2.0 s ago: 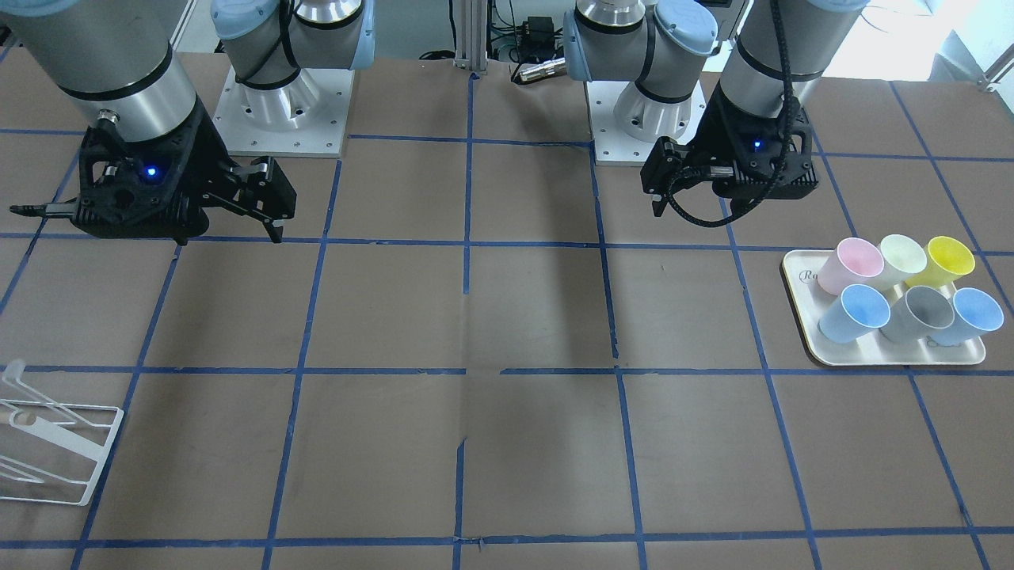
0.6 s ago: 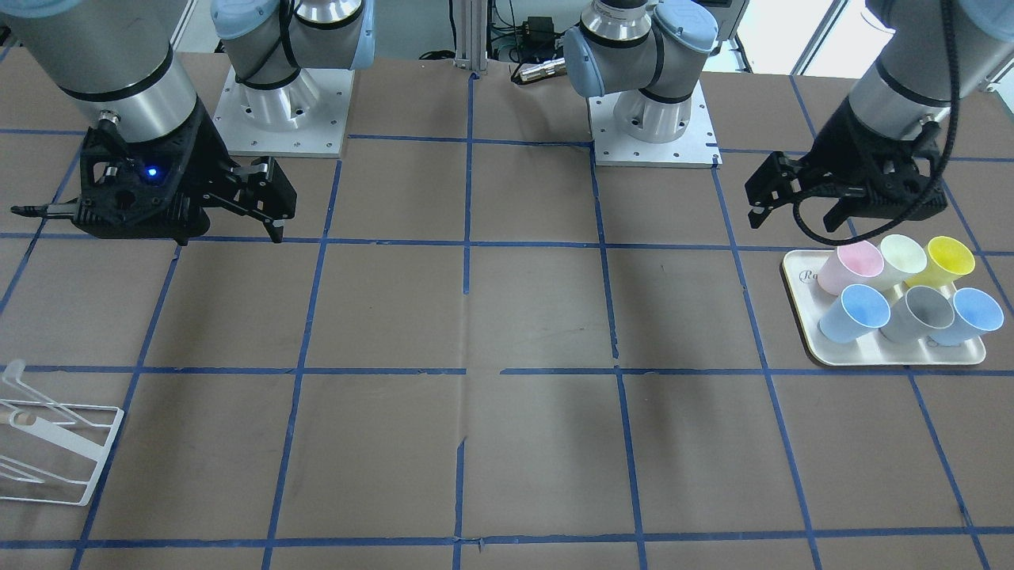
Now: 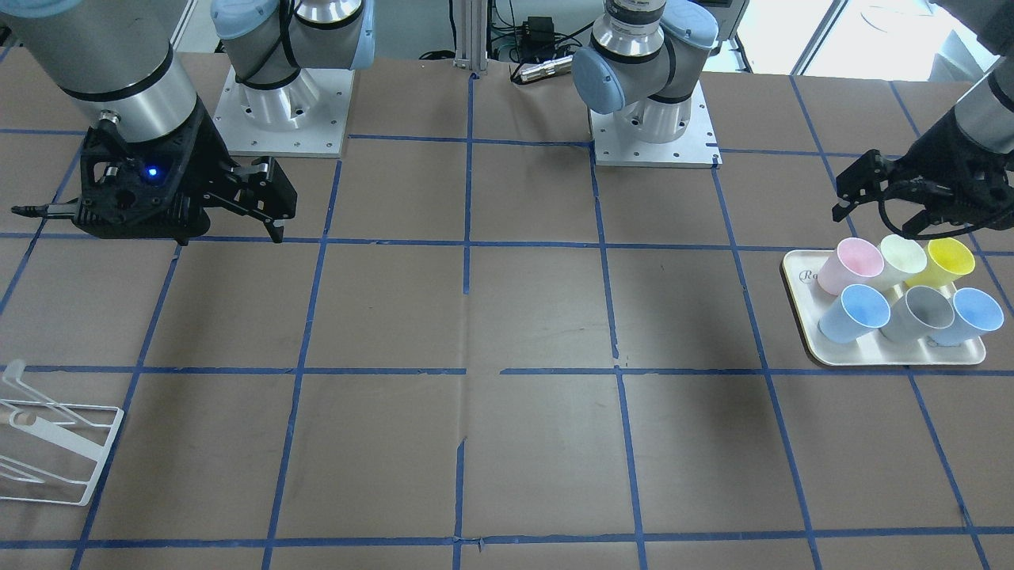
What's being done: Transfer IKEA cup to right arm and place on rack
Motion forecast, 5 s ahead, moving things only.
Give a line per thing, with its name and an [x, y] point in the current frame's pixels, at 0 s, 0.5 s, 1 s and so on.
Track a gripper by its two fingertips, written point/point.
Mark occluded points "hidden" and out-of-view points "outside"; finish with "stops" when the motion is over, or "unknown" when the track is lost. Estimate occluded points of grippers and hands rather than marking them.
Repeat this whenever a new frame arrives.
light blue plastic cup: [854, 314] [854, 314] [854, 314] [853, 314] [852, 314] [851, 314] [848, 312] [845, 310] [803, 286] [761, 263] [710, 249]
robot's left gripper: [898, 234]/[833, 219] [933, 254]/[874, 230] [944, 294]/[887, 268] [940, 319]/[885, 292] [927, 334]/[875, 307] [911, 336]/[865, 308] [890, 335]/[860, 315] [869, 323]/[868, 322] [834, 311]/[833, 310] [784, 278]/[784, 277] [720, 257]/[720, 257]
robot's right gripper: [276, 237]/[191, 239] [277, 237]/[192, 239] [278, 237]/[193, 238] [278, 237]/[193, 238] [278, 237]/[194, 238] [278, 237]/[194, 238] [279, 237]/[195, 238] [279, 237]/[194, 238] [278, 236]/[194, 237] [277, 236]/[193, 237] [255, 238]/[170, 244]

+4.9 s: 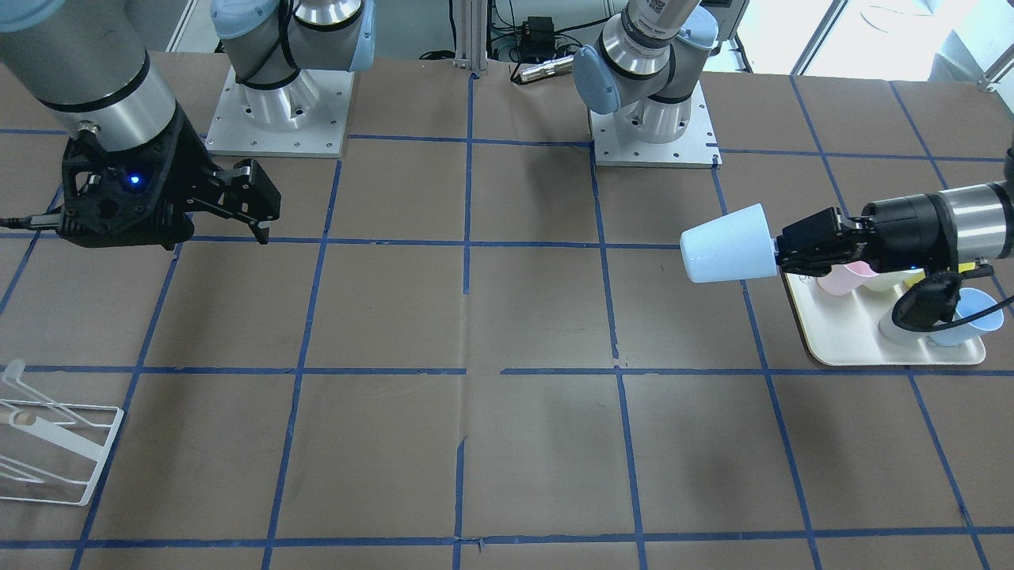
light blue plastic cup: [729, 245] [652, 261] [575, 277] [525, 279] [503, 267] [487, 264] [482, 264] [476, 262] [470, 261] stops
robot's left gripper: [737, 259]/[737, 258] [672, 282]/[673, 281] [573, 301]/[573, 300] [528, 283]/[529, 282] [512, 273]/[512, 273] [497, 269]/[497, 269] [489, 271]/[489, 271] [482, 271]/[482, 270] stops
robot's right gripper: [263, 238]/[178, 242] [263, 232]/[180, 249] [301, 226]/[227, 266] [314, 231]/[256, 295] [335, 223]/[304, 303] [400, 210]/[392, 281] [439, 193]/[439, 259] [437, 205]/[432, 280] [439, 232]/[434, 311] [450, 230]/[446, 309] [460, 231]/[458, 298]

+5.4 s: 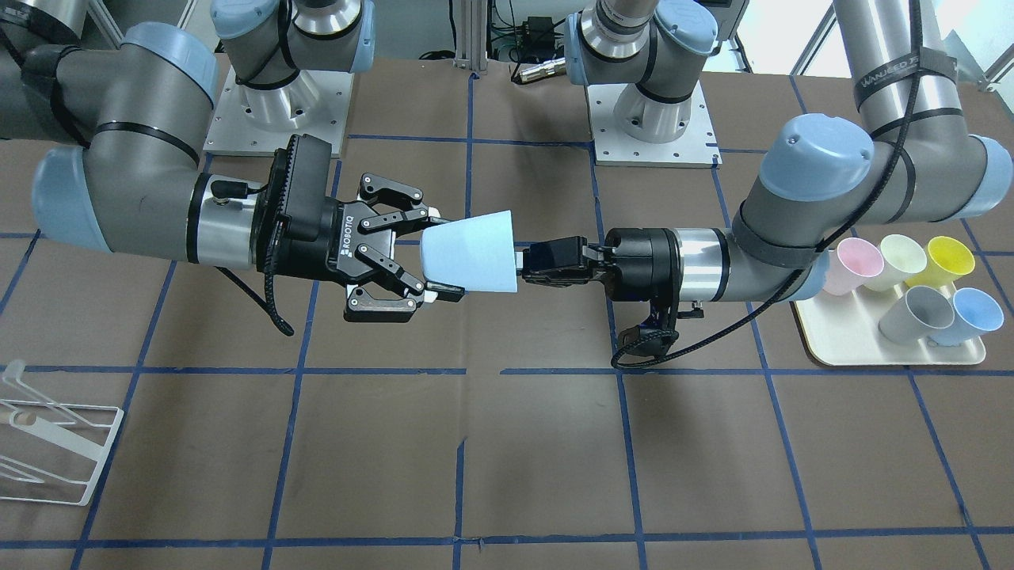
light blue plastic cup: [469, 253] [468, 245] [440, 248] [355, 274] [268, 299] [165, 314] [64, 331] [14, 343] [14, 353] [15, 363] [25, 371]
robot's left gripper: [481, 265]/[481, 265] [483, 265]/[483, 259] [517, 269]/[523, 257] [575, 256]/[591, 247] [640, 217]/[629, 195] [757, 231]/[704, 217] [828, 259]/[757, 250] [752, 265]/[680, 259] [738, 212]/[664, 206] [752, 201]/[676, 196] [736, 216]/[662, 211]
robot's right gripper: [464, 232]/[462, 289] [462, 226]/[460, 283] [453, 219]/[450, 273] [392, 243]/[386, 294] [260, 273]/[246, 321] [128, 271]/[105, 318] [26, 289]/outside outside outside outside [2, 330]/outside

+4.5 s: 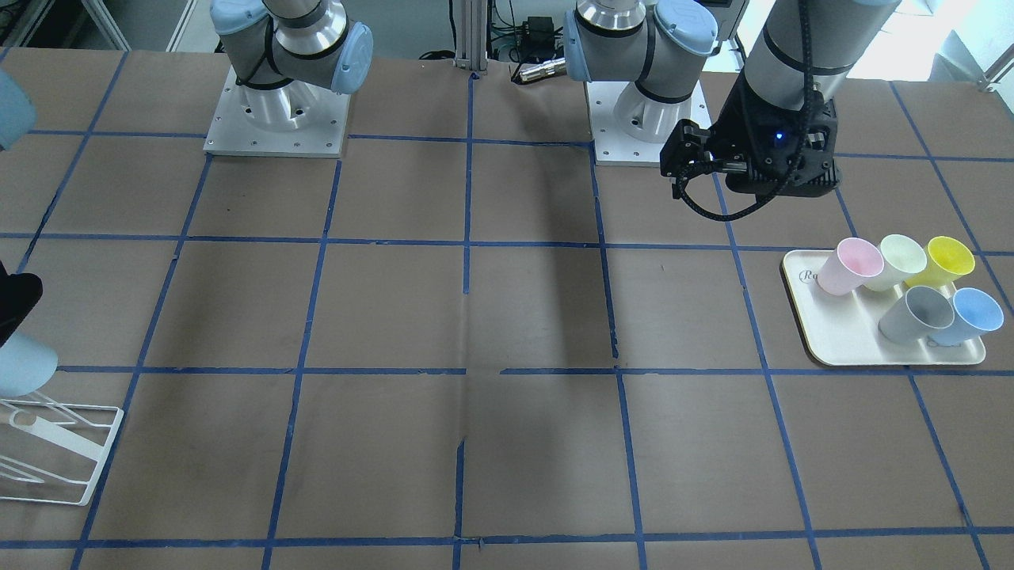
light blue plastic cup: [14, 363] [24, 371] [34, 378] [41, 385] stops
robot's left gripper: [752, 200]/[677, 195] [736, 216]/[663, 210] [736, 220]/[662, 215] [737, 219]/[663, 215] stops
robot's right gripper: outside [1, 330]/outside [8, 324]/outside outside [74, 290]/outside [258, 246]/[171, 286] [283, 261]/[194, 270] [267, 268]/[179, 268] stops

